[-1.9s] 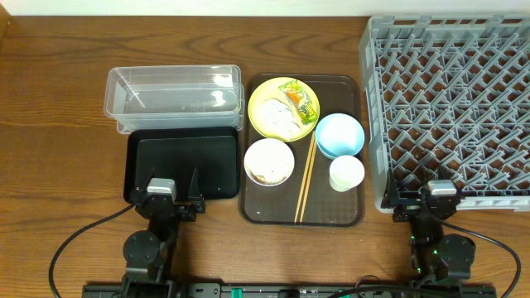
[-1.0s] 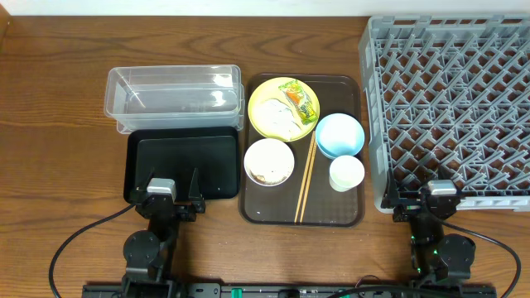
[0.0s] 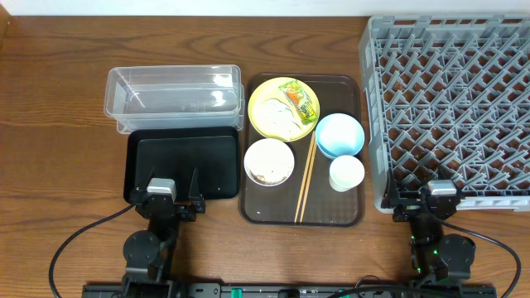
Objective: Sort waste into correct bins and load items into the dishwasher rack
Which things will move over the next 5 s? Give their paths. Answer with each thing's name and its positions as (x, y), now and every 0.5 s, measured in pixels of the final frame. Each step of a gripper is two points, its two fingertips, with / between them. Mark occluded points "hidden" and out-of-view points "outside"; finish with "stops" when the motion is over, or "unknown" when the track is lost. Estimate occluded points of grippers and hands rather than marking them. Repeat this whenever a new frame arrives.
robot's left gripper: (153, 169)/(194, 174) (153, 170)/(194, 174) (154, 166)/(194, 167) (167, 166)/(208, 164) (186, 125)/(226, 126) (249, 80)/(287, 94) (266, 108)/(299, 122) (277, 118)/(283, 121) (256, 84)/(257, 85) (189, 71)/(224, 74) (235, 79)/(271, 85)
robot's right gripper: (391, 170)/(437, 168) (396, 169)/(442, 169) (408, 166)/(456, 172) (407, 158)/(455, 163) (405, 158)/(452, 163) stops

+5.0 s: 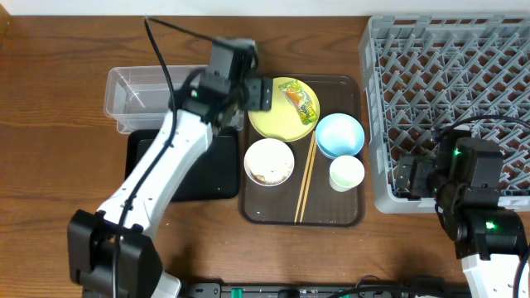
green and orange snack wrapper: (299, 101) (299, 101) (299, 101) (299, 101) (299, 101) (299, 101) (280, 75) (238, 70) (189, 87) (184, 95) (183, 96)
robot's left gripper: (235, 79)/(271, 85) (268, 68)/(301, 70) (285, 103)/(313, 101) (295, 109)/(314, 108) (296, 113)/(313, 112) (302, 115)/(307, 114) (291, 118)/(291, 118) (221, 74)/(222, 74) (185, 88)/(200, 77) (225, 97)/(244, 95) (281, 151)/(298, 157)

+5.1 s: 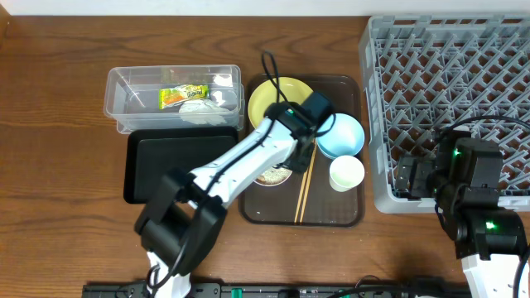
white bowl: (269, 162) (269, 162) (268, 158) (260, 149) (224, 149) (202, 154) (196, 155) (197, 152) (199, 151) (195, 149) (190, 155)
leftover rice: (269, 169) (269, 169) (268, 165) hidden (222, 155) (194, 164) (183, 174) stops
robot's left gripper: (284, 157)/(301, 163) (290, 165)/(302, 170) (296, 167)/(297, 168) (291, 163)/(292, 163) (243, 134)/(244, 134) (213, 147)/(213, 146) (187, 144)/(188, 144) (183, 137)/(182, 136) (182, 135)/(182, 134) (181, 134)/(181, 133) (182, 139)/(182, 138)

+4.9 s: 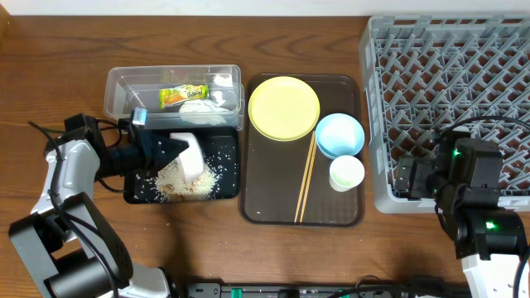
white bowl: (189, 156) (195, 149) (189, 150) (222, 152) (265, 160) (278, 169) stops
white cup: (346, 173) (346, 173) (346, 173) (346, 173) (346, 173) (344, 171) (338, 167) (333, 163) (332, 153) (334, 138) (335, 124)
robot's left gripper: (181, 143)/(181, 143) (181, 134)/(181, 133) (179, 134)/(179, 134) (229, 141)/(229, 141) (294, 173)/(294, 173) (299, 170)/(309, 177) (326, 152)/(339, 162) (334, 174)/(334, 175) (299, 103)/(299, 103) (310, 117)/(310, 117) (321, 129)/(321, 129)
robot's right gripper: (401, 159)/(448, 164) (401, 159)/(448, 164) (401, 160)/(448, 164) (401, 160)/(447, 164) (401, 160)/(447, 164) (401, 160)/(447, 164) (401, 160)/(447, 164) (401, 160)/(447, 164) (370, 138)/(409, 134) (337, 129)/(351, 107) (328, 139)/(331, 112)

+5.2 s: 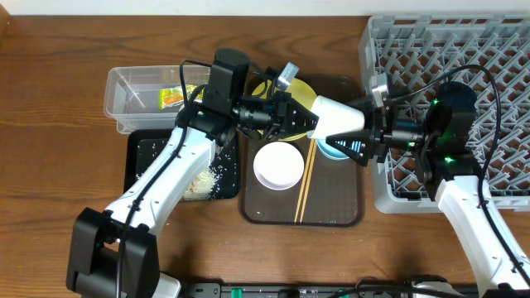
white cup: (336, 118) (336, 118) (335, 119) (368, 119) (435, 132) (446, 142) (443, 152) (440, 161) hidden hidden hidden
robot's left gripper: (321, 129)/(321, 129) (321, 129)/(321, 129) (312, 131)/(315, 130) (229, 118)/(246, 118) (200, 124)/(218, 123) stops
robot's right gripper: (328, 138)/(331, 112) (330, 134)/(332, 112) (329, 129)/(333, 113) (356, 123)/(373, 120) (435, 132)/(463, 138) (444, 149)/(469, 157) (433, 147)/(475, 162) (388, 104)/(416, 107) (344, 129)/(366, 130) (346, 138)/(366, 139) (359, 135)/(359, 135)

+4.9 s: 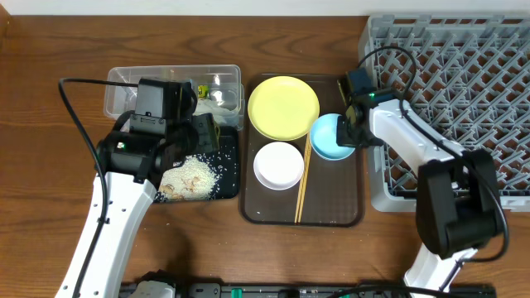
light blue bowl: (334, 137) (371, 92) (408, 47) (433, 14) (418, 26) (413, 30) (415, 31) (412, 31) (398, 49) (390, 60) (388, 61)
robot's left gripper: (198, 127)/(219, 125) (198, 127)/(220, 125) (198, 127)/(220, 125) (197, 127)/(219, 125) (197, 130)/(219, 128) (197, 130)/(219, 128) (197, 130)/(219, 128) (197, 131)/(219, 129) (197, 131)/(219, 129) (197, 133)/(219, 130) (168, 147)/(192, 143)
robot's right gripper: (356, 140)/(356, 140) (392, 87)/(392, 87) (455, 21)/(455, 21) (462, 24)/(462, 24) (440, 34)/(440, 34) (435, 39)/(435, 39) (437, 36)/(437, 36) (435, 37)/(435, 37) (410, 65)/(410, 65) (361, 91)/(386, 87) (299, 142)/(316, 138)

